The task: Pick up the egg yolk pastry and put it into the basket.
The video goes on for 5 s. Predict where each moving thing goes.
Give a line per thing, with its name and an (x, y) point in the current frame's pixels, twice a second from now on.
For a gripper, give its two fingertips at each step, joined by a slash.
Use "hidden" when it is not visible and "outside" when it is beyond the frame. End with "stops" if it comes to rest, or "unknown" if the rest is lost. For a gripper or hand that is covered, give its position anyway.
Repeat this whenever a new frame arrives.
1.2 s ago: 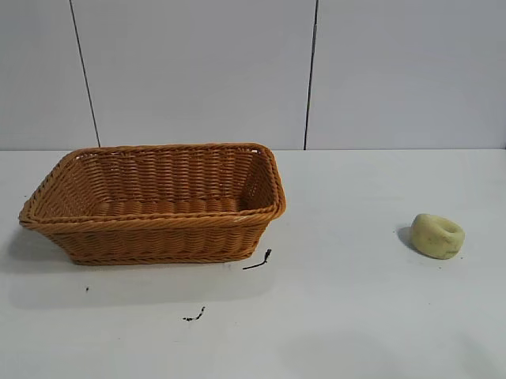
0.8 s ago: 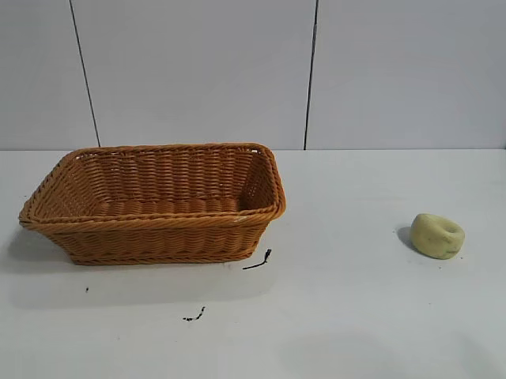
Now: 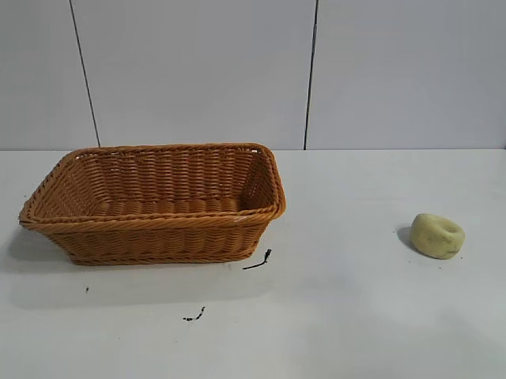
pale yellow egg yolk pastry: (436, 236) (436, 236) (436, 236) (436, 236) (436, 236) (438, 236) (443, 189) (421, 126) (354, 68) (205, 114) (176, 187)
black robot gripper: outside outside outside outside (404, 230)/(474, 229) (410, 246)/(465, 245) (427, 201)/(465, 192) (411, 139)/(441, 125) (343, 80)/(373, 66) (197, 128)/(224, 113) (164, 193)/(195, 179)

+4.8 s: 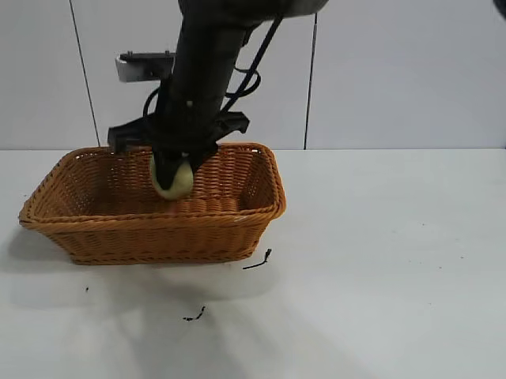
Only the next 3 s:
pale yellow egg yolk pastry: (172, 174) (182, 206) stops
black robot gripper: (164, 189)/(190, 174) (162, 199)/(202, 186) (142, 129)/(210, 118) (294, 92)/(350, 88) (391, 88)/(449, 89) outside outside

